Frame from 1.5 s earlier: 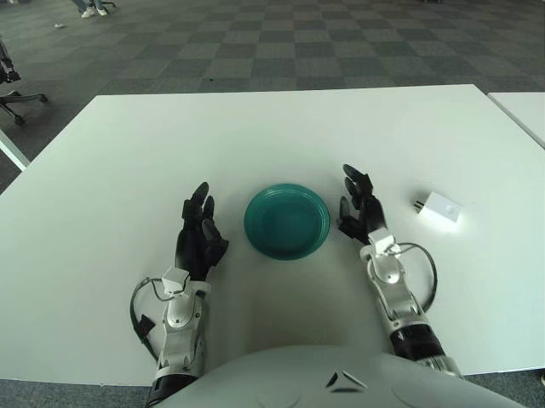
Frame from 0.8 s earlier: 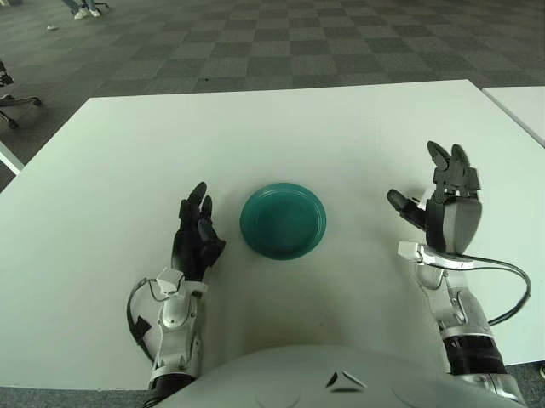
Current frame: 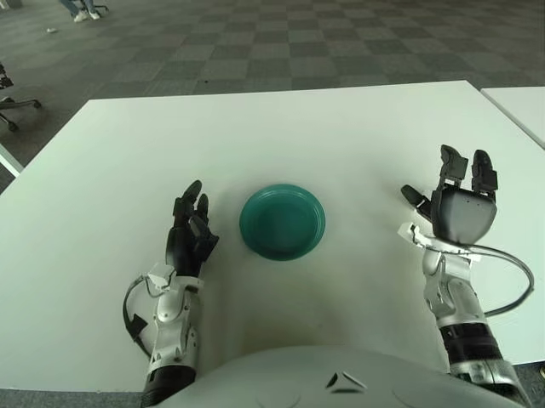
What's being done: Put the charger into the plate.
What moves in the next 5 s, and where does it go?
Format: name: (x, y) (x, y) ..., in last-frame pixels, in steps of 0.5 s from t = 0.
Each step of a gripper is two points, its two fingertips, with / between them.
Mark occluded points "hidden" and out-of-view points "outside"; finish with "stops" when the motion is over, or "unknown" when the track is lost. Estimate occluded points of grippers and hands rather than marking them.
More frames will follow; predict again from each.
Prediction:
right gripper: (404, 188)/(444, 147) (406, 181)/(443, 147) (409, 174)/(442, 146) (398, 179)/(428, 152) (392, 185)/(422, 158) (395, 192)/(426, 167) (397, 196)/(429, 171) (401, 192)/(434, 171) (402, 188)/(434, 168) (402, 185)/(432, 166) (400, 181)/(430, 163)

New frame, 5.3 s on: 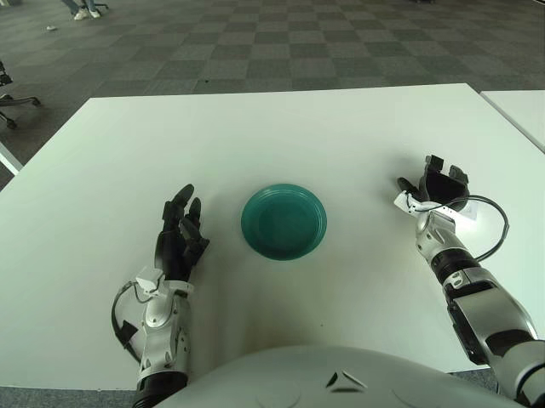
left gripper: (185, 220)/(192, 185) (185, 220)/(192, 186) (185, 220)/(192, 186) (185, 220)/(192, 186) (185, 220)/(192, 186) (185, 220)/(192, 186) (185, 220)/(192, 186) (182, 220)/(189, 186) (179, 220)/(187, 186) (176, 218)/(184, 185) (173, 217)/(181, 184)
right gripper: (399, 179)/(429, 161) (399, 179)/(428, 161) (398, 178)/(428, 161) (397, 178)/(428, 161) (397, 178)/(427, 161) (396, 178)/(426, 161) (396, 178)/(425, 161) (396, 178)/(424, 161) (395, 178)/(423, 163) (397, 179)/(418, 170) (398, 180)/(413, 177)

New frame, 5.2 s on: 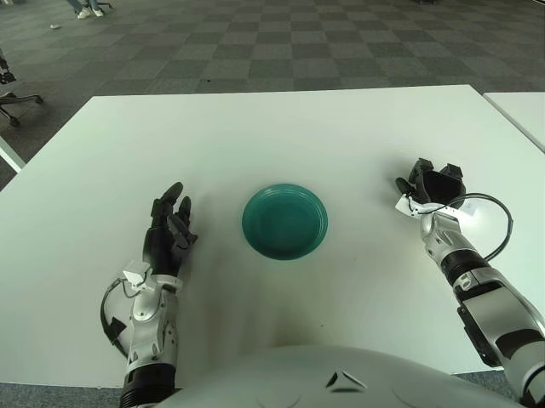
left gripper: (171, 216)/(181, 184) (167, 213)/(177, 182) (166, 212)/(177, 181) (164, 212)/(175, 180) (164, 209)/(174, 178) (163, 206)/(173, 176) (162, 204)/(173, 174) (162, 203)/(173, 173) stops
right gripper: (398, 180)/(411, 179) (398, 181)/(410, 182) (399, 181)/(411, 183) (398, 184)/(410, 183) (389, 194)/(401, 186) (382, 198)/(394, 186) (376, 200)/(387, 186) (375, 200)/(386, 183) (379, 200)/(391, 177) (384, 201)/(397, 166) (394, 204)/(404, 156)

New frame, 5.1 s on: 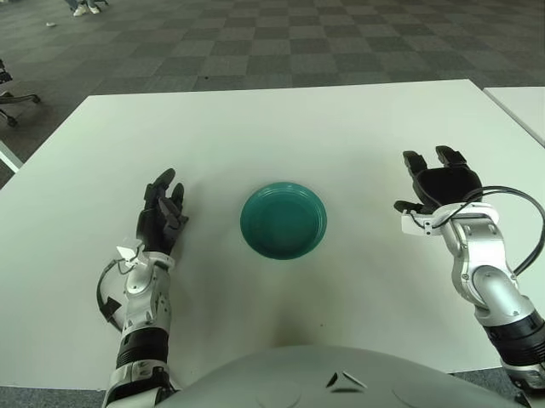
left gripper: (163, 199)/(173, 169) (163, 197)/(173, 168) (163, 196)/(173, 168) (164, 191)/(179, 164) (174, 183)/(193, 161) (185, 179)/(206, 160) stops
right gripper: (396, 205)/(406, 154) (413, 207)/(427, 156) (433, 211)/(455, 161) (445, 214)/(471, 165) (450, 216)/(478, 170) (451, 217)/(480, 173) (444, 217)/(472, 175) (437, 218)/(462, 178) (430, 219)/(453, 179) (427, 224)/(450, 185) (430, 225)/(453, 184)

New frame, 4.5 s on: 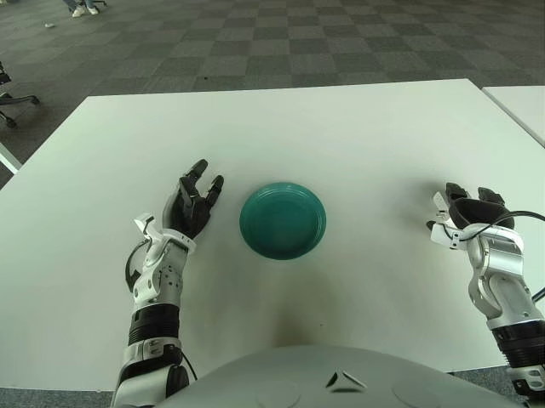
right gripper: (427, 224)/(450, 185) (430, 225)/(453, 184) (437, 223)/(461, 183) (441, 220)/(465, 184) (433, 219)/(455, 184) (429, 215)/(452, 179) (430, 217)/(450, 181) (436, 215)/(455, 182) (442, 213)/(462, 180) (446, 211)/(468, 179) (449, 210)/(472, 179)

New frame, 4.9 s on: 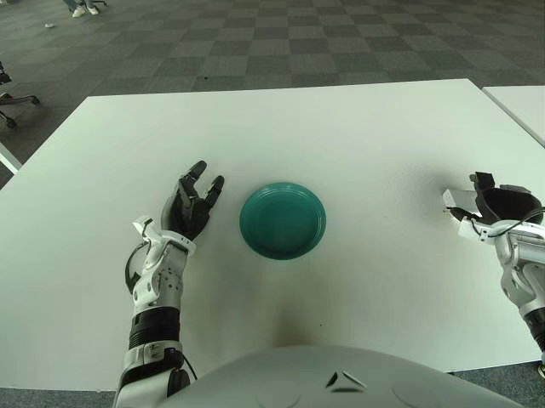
white charger: (462, 202) (463, 201) (464, 199) (464, 199) (465, 199) (465, 199) (465, 199) (465, 199) (459, 193) (433, 163) (366, 142)
right gripper: (450, 210)/(473, 178) (448, 209)/(470, 179) (447, 208)/(467, 179) (447, 206)/(466, 179) (446, 204)/(465, 179) (445, 202)/(466, 180) (444, 201)/(468, 181) (442, 199)/(470, 182) (435, 198)/(462, 176) (407, 174)/(432, 143) (345, 160)/(357, 123)

